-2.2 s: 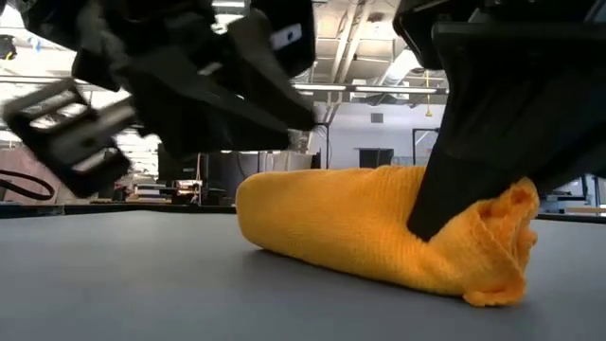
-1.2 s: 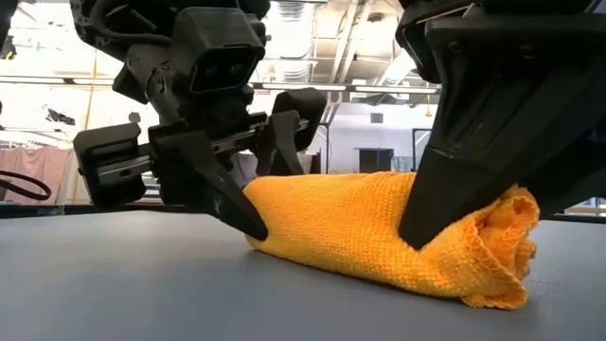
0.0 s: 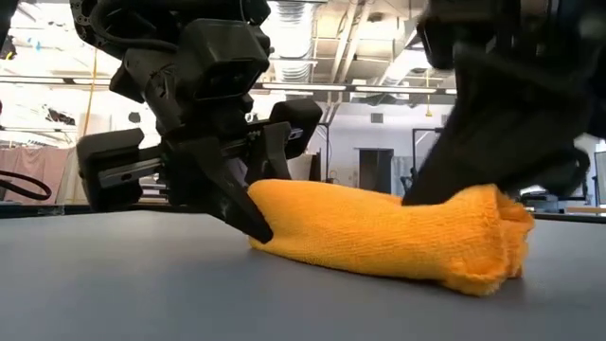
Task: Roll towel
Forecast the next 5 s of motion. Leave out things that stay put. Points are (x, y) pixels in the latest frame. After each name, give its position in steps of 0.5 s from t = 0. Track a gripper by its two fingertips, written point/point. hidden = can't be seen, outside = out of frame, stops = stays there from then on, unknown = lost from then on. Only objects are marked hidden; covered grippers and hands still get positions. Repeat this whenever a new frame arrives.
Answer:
rolled orange towel: (394, 234) (396, 232) (394, 230) (401, 229) (410, 231) (303, 217) (158, 203) (66, 201) (79, 199) (96, 197) (111, 195)
left gripper: (269, 238)/(294, 213) (271, 213)/(296, 191) (248, 155)/(301, 137) (316, 168)/(373, 147) (378, 248)/(413, 223) (295, 231)/(311, 220) (166, 215)/(173, 209) (95, 204)/(78, 201) (107, 198)/(76, 199) (128, 188)/(70, 194) (137, 178)/(110, 180)
right gripper: (396, 225)/(426, 225) (402, 224)/(426, 224) (404, 190)/(424, 191) (409, 70)/(422, 68) outside outside outside (401, 44)/(409, 40) (365, 86)/(370, 82) (351, 96)/(357, 92) (344, 78)/(349, 74)

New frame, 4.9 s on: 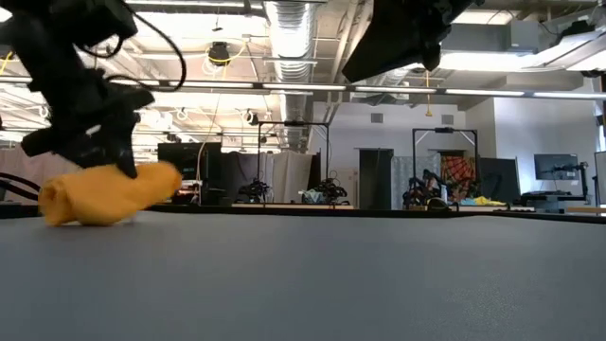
rolled orange towel: (109, 194) (118, 199) (125, 204) (125, 204) (125, 204) (125, 204) (126, 207) (129, 207) (169, 139) (139, 93) (122, 60)
left gripper: (134, 177)/(106, 180) (146, 180)/(126, 180) (157, 181)/(144, 179) (169, 174)/(156, 171) (165, 192)/(151, 187) (138, 175)/(150, 171) (127, 214)/(133, 207) (128, 214)/(134, 208) (176, 140)/(163, 138) (159, 80)/(144, 80) (151, 42)/(138, 42)
right gripper: (345, 79)/(350, 75) (339, 75)/(345, 72) (329, 80)/(333, 76) (298, 116)/(301, 110) (295, 111)/(298, 105) (295, 111)/(298, 105) (295, 111)/(298, 105) (295, 111)/(298, 105) (225, 75)/(228, 66) (150, 117)/(138, 127) (173, 120)/(158, 95)

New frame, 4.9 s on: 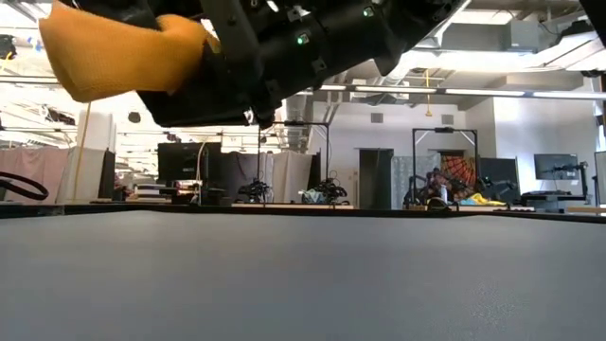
rolled orange towel: (126, 54) (108, 86) (79, 116) (86, 175) (105, 198) (109, 205) (92, 203) (87, 203) (86, 204) (91, 204) (102, 204)
left gripper: (159, 31)/(142, 33) (121, 83)/(122, 75) (85, 122)/(89, 114) (91, 183)/(95, 174) (111, 211)/(116, 203) (115, 221)/(121, 212) (98, 212)/(109, 203) (95, 192)/(107, 188) (119, 178)/(123, 177) (152, 184)/(145, 180) (152, 190)/(135, 188)
right gripper: (156, 121)/(138, 93) (239, 114)/(239, 105) (260, 108)/(263, 103) (268, 112)/(271, 107) (276, 101)/(279, 96) (278, 90)/(280, 86) stops

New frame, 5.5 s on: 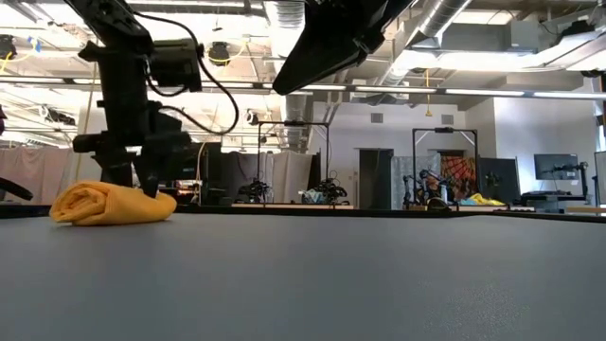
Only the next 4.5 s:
left gripper: (151, 197)/(126, 196) (156, 152)/(136, 142) (160, 107)/(146, 88) (159, 99)/(151, 77) (167, 109)/(156, 91) stops
right gripper: (276, 92)/(278, 87) (332, 93)/(336, 89) (388, 94)/(393, 90) (448, 105)/(453, 101) (468, 103)/(472, 99) stops

